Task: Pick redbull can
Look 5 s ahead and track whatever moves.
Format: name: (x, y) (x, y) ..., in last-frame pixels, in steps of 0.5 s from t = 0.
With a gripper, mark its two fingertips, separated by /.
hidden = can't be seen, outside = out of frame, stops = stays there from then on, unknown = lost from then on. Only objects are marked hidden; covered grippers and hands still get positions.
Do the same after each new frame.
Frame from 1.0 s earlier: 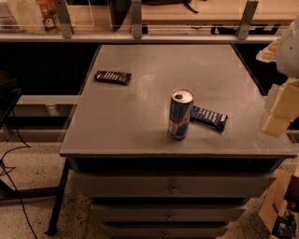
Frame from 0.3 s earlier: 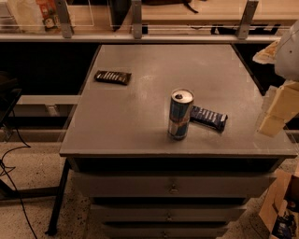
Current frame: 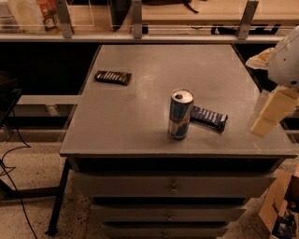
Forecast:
Red Bull can: (180, 114) (180, 114) (180, 114) (180, 114) (180, 114) (180, 113) (180, 111) (187, 110) stops
robot gripper: (253, 132)/(246, 63) (238, 133)/(231, 73) (216, 137)/(215, 81) (201, 139)/(198, 85) (190, 141)/(182, 90) (177, 135)/(174, 95) (172, 125)/(171, 97) (179, 111)/(176, 88) (184, 93)/(181, 73) (185, 94)/(183, 74) (184, 97)/(181, 78)

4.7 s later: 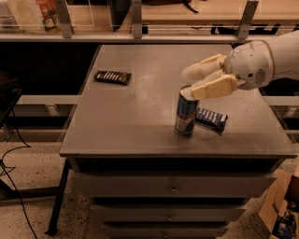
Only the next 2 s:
Red Bull can: (187, 111) (186, 111) (185, 111) (185, 108) (185, 98)
robot gripper: (185, 94)/(183, 75) (183, 98)/(180, 80) (181, 102)/(177, 85) (179, 101)/(175, 84) (179, 88)/(175, 73)

